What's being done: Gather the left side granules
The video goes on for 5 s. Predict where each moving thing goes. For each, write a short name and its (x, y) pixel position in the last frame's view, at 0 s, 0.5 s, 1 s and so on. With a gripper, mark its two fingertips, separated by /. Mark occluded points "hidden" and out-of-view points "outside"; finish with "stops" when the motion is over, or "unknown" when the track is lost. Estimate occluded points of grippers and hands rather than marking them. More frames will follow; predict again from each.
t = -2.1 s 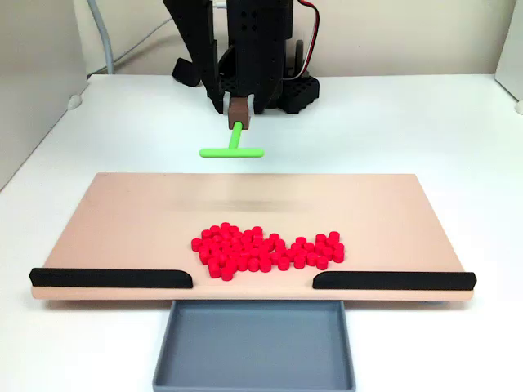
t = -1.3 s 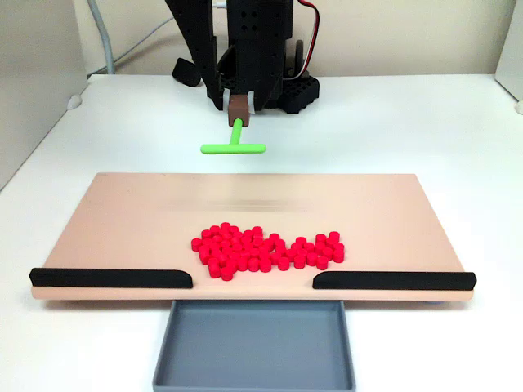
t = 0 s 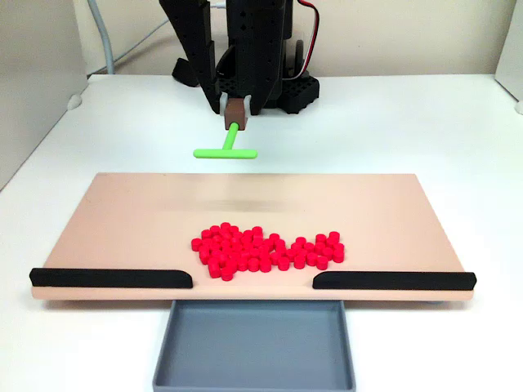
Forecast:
green T-shaped pusher with brown handle: (229, 133) (268, 138) (333, 149) (369, 159) (391, 173) (407, 189) (415, 206) (415, 218) (403, 225) (396, 230) (395, 235)
gripper: (224, 114)/(238, 114) (267, 111)/(280, 113) (353, 128)/(365, 131) (384, 136)/(395, 142) (421, 149)/(428, 155) (451, 180)/(455, 188) (453, 191)/(459, 199) (439, 203)/(445, 211) (432, 209)/(438, 217) (426, 215)/(432, 223) (424, 219)/(429, 228)

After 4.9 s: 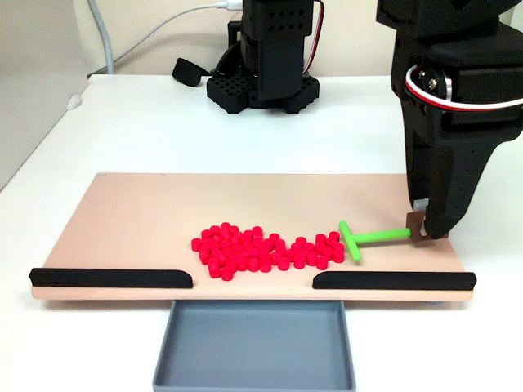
green T-shaped pusher with brown handle: (395, 234) (394, 237) (392, 239) (397, 244) (400, 246) (400, 246) (395, 243) (388, 237) (382, 237) (376, 238) (372, 240)
gripper: (424, 219)/(429, 228) (424, 222)/(429, 231) (423, 226)/(428, 235) (431, 235)/(436, 244) (430, 235)/(435, 245) (425, 238)/(431, 247) (415, 238)/(420, 247) (406, 232)/(410, 242) (403, 233)/(407, 242) (393, 233)/(397, 243) (390, 234)/(394, 244)

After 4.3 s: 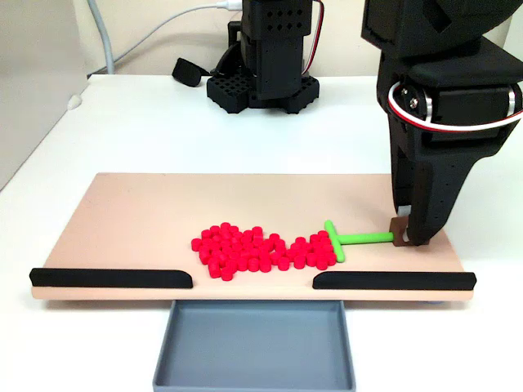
green T-shaped pusher with brown handle: (378, 238) (373, 239) (369, 240) (365, 242) (359, 243) (355, 241) (355, 227) (359, 206) (313, 171) (264, 149) (253, 142)
gripper: (394, 233)/(398, 243) (392, 234)/(396, 244) (387, 235)/(391, 245) (381, 237)/(384, 247) (375, 239)/(379, 249) (369, 240)/(372, 250) (373, 238)/(377, 247) (392, 194)/(397, 202) (329, 150)/(341, 155) (256, 129)/(270, 130) (237, 123)/(252, 123)

